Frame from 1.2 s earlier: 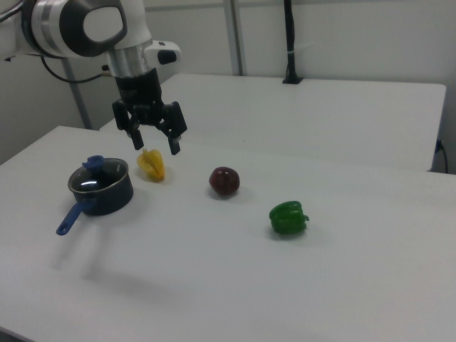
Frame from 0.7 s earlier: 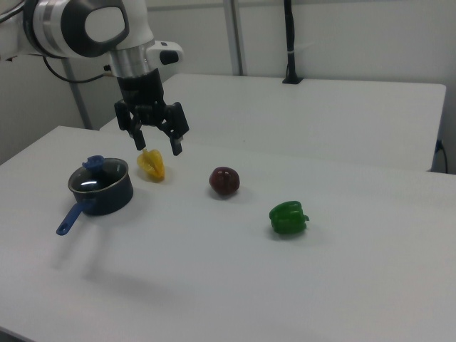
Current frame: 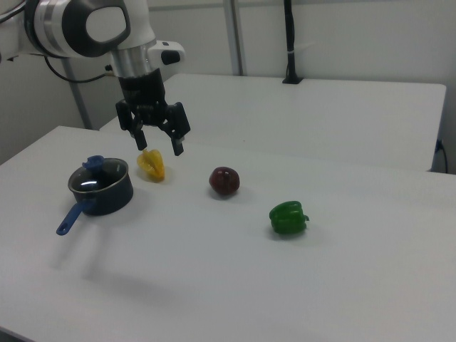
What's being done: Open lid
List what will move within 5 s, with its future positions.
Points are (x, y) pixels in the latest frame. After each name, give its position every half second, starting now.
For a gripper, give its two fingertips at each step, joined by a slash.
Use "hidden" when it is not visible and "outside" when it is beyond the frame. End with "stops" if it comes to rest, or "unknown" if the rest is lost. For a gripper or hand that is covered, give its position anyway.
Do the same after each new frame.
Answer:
black two-finger gripper: (142, 149)/(179, 155) (142, 149)/(179, 155) (143, 149)/(179, 155) (144, 149)/(181, 155) (145, 150)/(182, 155) (146, 150)/(182, 156) (146, 150)/(182, 156) (135, 149)/(171, 154) (114, 146)/(150, 150) (98, 146)/(133, 150) (90, 152)/(123, 156)

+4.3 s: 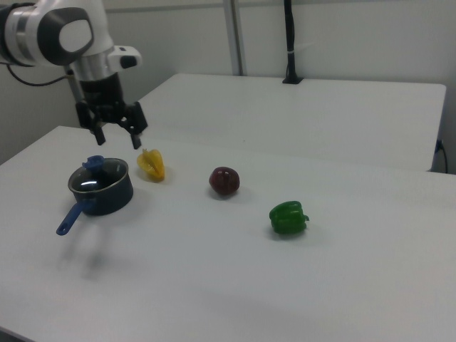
glass lid with blue knob: (98, 175) (98, 175) (98, 175) (98, 175) (99, 175) (99, 175) (99, 175) (111, 175) (132, 175) (154, 175) (185, 202)
black two-finger gripper: (101, 144)/(137, 148) (93, 150)/(126, 154) (85, 156)/(116, 159) (78, 162)/(106, 165) (79, 163)/(104, 166) (80, 165)/(102, 167) (82, 164)/(100, 166) (96, 164)/(112, 166) (119, 164)/(134, 166) (143, 164)/(156, 166) (176, 190)/(189, 192)

